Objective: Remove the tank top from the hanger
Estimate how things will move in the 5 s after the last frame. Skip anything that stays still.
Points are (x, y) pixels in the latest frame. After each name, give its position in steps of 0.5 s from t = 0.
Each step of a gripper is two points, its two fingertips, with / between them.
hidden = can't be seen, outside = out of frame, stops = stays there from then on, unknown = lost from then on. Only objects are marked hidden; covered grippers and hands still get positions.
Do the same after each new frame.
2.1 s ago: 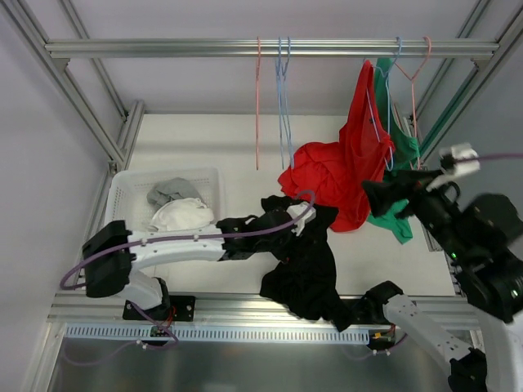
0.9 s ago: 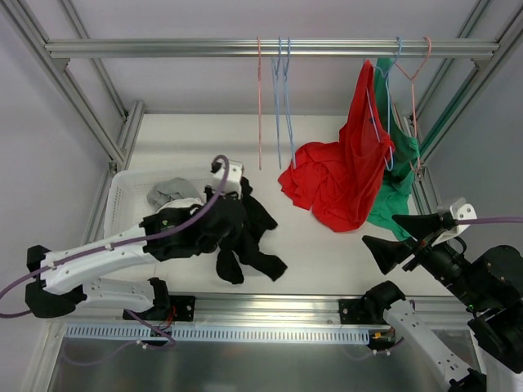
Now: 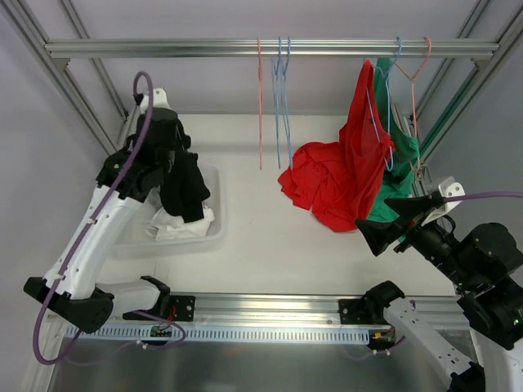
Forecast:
black tank top: (181, 176) (180, 199) (180, 201) (178, 200) stops
red tank top: (342, 165) (342, 165) (342, 165) (342, 165) (342, 165) (341, 164) (338, 160) (339, 182) (348, 211) (350, 221) (342, 223)
blue wire hanger: (383, 105) (383, 105) (383, 105) (383, 105) (382, 104) (378, 103) (375, 103) (377, 162) (389, 201) (394, 209) (381, 216)
robot's left gripper: (172, 140)/(173, 140) (159, 191)/(160, 191) (165, 206)/(166, 205) (135, 199)/(157, 176) (170, 190)/(197, 186) (180, 204)/(205, 205) (190, 200)/(212, 207) (249, 179)/(266, 201) (324, 128)/(347, 153) (346, 142)/(360, 161) (334, 145)/(335, 145)
robot's right gripper: (356, 218)/(385, 199) (343, 213)/(371, 196) (341, 208)/(368, 191) (370, 150)/(410, 145) (381, 110)/(399, 109) (375, 111)/(375, 111) (372, 105)/(372, 105) (376, 170)/(376, 170) (390, 220)/(390, 220) (395, 229)/(395, 229) (385, 230)/(385, 230)

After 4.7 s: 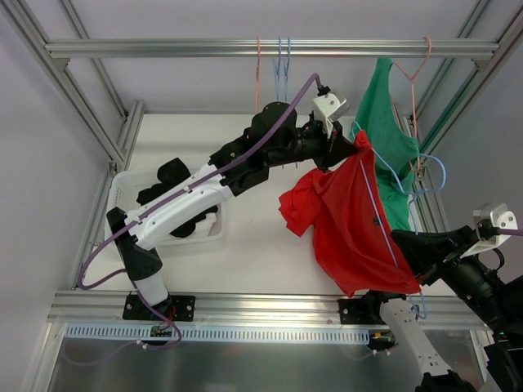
red tank top: (350, 222) (337, 224) (338, 227) (331, 231) (324, 234) (324, 234) (324, 234) (324, 234) (324, 234) (322, 238) (286, 248)
blue wire hanger: (394, 210) (376, 212) (406, 141) (414, 133) (378, 149) (331, 112) (305, 98) (294, 102) stops
robot's left gripper: (357, 149)/(358, 149) (301, 126)/(301, 126) (317, 170)/(317, 171) (316, 272)/(316, 273) (277, 234)/(290, 264) (270, 245)/(285, 272) (270, 246)/(285, 272) (279, 243)/(299, 266) (315, 230)/(336, 252) (320, 227)/(328, 235) (287, 240)/(288, 240)
robot's right gripper: (394, 230)/(394, 230) (375, 251)/(375, 251) (403, 242)/(403, 242) (399, 145)/(399, 145) (372, 189)/(372, 189) (324, 113)/(324, 113) (295, 109)/(295, 109) (298, 132)/(330, 131) (386, 186)/(421, 183) (383, 216)/(417, 206) (381, 216)/(414, 206)

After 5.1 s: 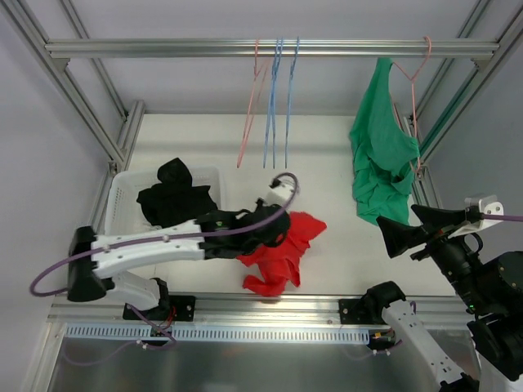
red tank top: (279, 249) (221, 192) (195, 199) (176, 205) (171, 209) (169, 206) (168, 203) stops
green tank top: (383, 160) (383, 160) (383, 160) (383, 160) (383, 160) (383, 160) (383, 160) (381, 160) (378, 159) (375, 161) (370, 170)
pink wire hanger: (410, 105) (410, 105) (410, 105) (410, 105) (410, 105) (410, 105) (410, 105) (407, 103) (403, 101) (397, 110) (387, 151)
robot's left gripper: (277, 223)/(278, 224) (200, 152)/(202, 152) (160, 144)/(162, 143) (152, 196)/(153, 195) (158, 206)/(158, 206) (155, 207)/(160, 203) (143, 177)/(172, 162) (174, 198)/(202, 200) (180, 208)/(207, 211) (184, 208)/(209, 212) (209, 174)/(229, 190)
robot's right gripper: (380, 215)/(413, 205) (383, 211)/(417, 200) (379, 207)/(411, 194) (370, 207)/(401, 194) (361, 205)/(391, 192) (358, 203)/(387, 190) (374, 150)/(413, 144) (401, 111)/(419, 111) (402, 107)/(402, 107) (401, 98)/(401, 98) (386, 159)/(386, 159)

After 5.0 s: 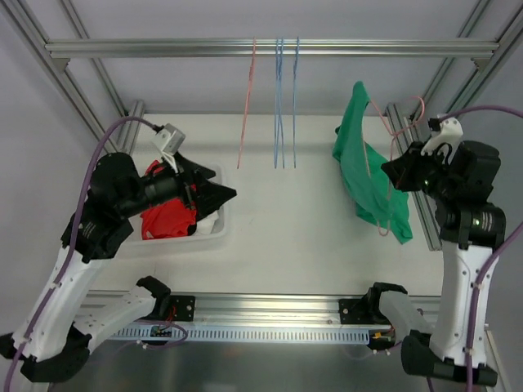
green tank top: (369, 171) (366, 206) (364, 215) (363, 219) (359, 217) (352, 229) (346, 244) (343, 248) stops
pink wire hanger: (386, 157) (391, 210) (392, 220) (393, 225) (387, 223) (397, 160) (396, 146) (367, 150) (332, 108) (314, 100) (309, 101)
robot's left gripper: (215, 171)/(235, 189) (320, 128)/(341, 158) (357, 153)/(363, 163) (356, 149)/(357, 150) (322, 125)/(323, 126) (317, 175)/(317, 175) (310, 261)/(310, 261) (276, 243)/(288, 273) (258, 251)/(273, 276) (258, 253)/(274, 278) (259, 255)/(276, 280)
robot's right gripper: (385, 165)/(385, 165) (390, 232)/(390, 232) (394, 239)/(394, 239) (394, 238)/(394, 238) (387, 247)/(387, 247) (399, 216)/(399, 216) (395, 153)/(395, 153) (370, 174)/(370, 174) (333, 107)/(333, 107) (314, 104)/(314, 104) (307, 105)/(309, 105)

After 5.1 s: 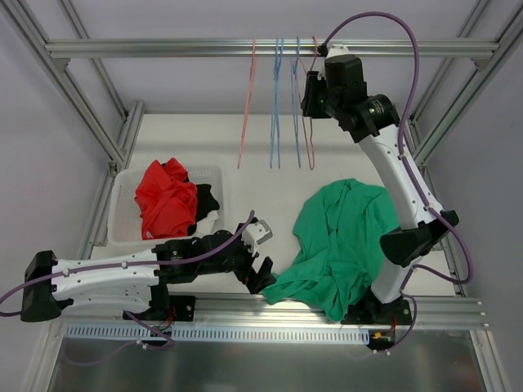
green tank top: (343, 248) (343, 248) (342, 248) (310, 244) (231, 234) (193, 169) (183, 166) (163, 173) (169, 188) (178, 198) (180, 199)
robot's left gripper: (259, 255)/(276, 279) (288, 251)/(308, 274) (330, 243)/(350, 265) (293, 251)/(294, 252) (215, 178)/(216, 178) (153, 102)/(154, 102) (142, 110)/(143, 109) (102, 122)/(103, 122) (102, 131)/(103, 131) (141, 163)/(142, 163) (149, 208)/(149, 207)
robot's right gripper: (303, 105)/(311, 105) (347, 142)/(383, 142) (396, 204)/(435, 199) (397, 217)/(436, 208) (390, 210)/(427, 201) (385, 207)/(420, 196) (383, 207)/(417, 195) (379, 206)/(413, 194) (374, 204)/(407, 191) (367, 204)/(399, 192) (356, 208)/(386, 197)

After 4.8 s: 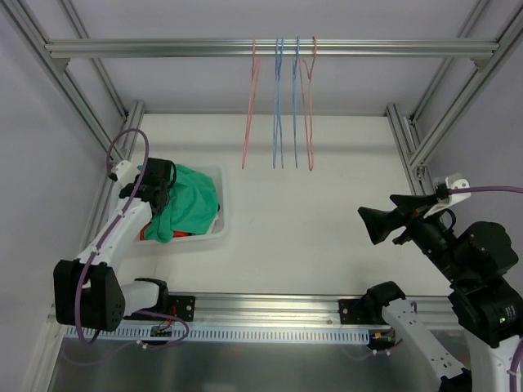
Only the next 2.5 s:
black tank top: (182, 201) (188, 197) (194, 195) stops
red tank top: (167, 200) (170, 198) (176, 196) stops
green tank top: (179, 202) (182, 194) (186, 189) stops
white plastic basket: (168, 205) (173, 197) (181, 194) (186, 192) stops
robot's left gripper: (149, 202)/(150, 202) (154, 196)/(154, 196) (141, 196)/(166, 182) (122, 185)/(150, 167) (124, 222)/(158, 215) (131, 232)/(165, 231)
robot's right gripper: (360, 207)/(391, 195) (353, 211)/(382, 199) (353, 212)/(381, 200) (368, 204)/(402, 198) (391, 227)/(429, 226) (391, 232)/(429, 232)

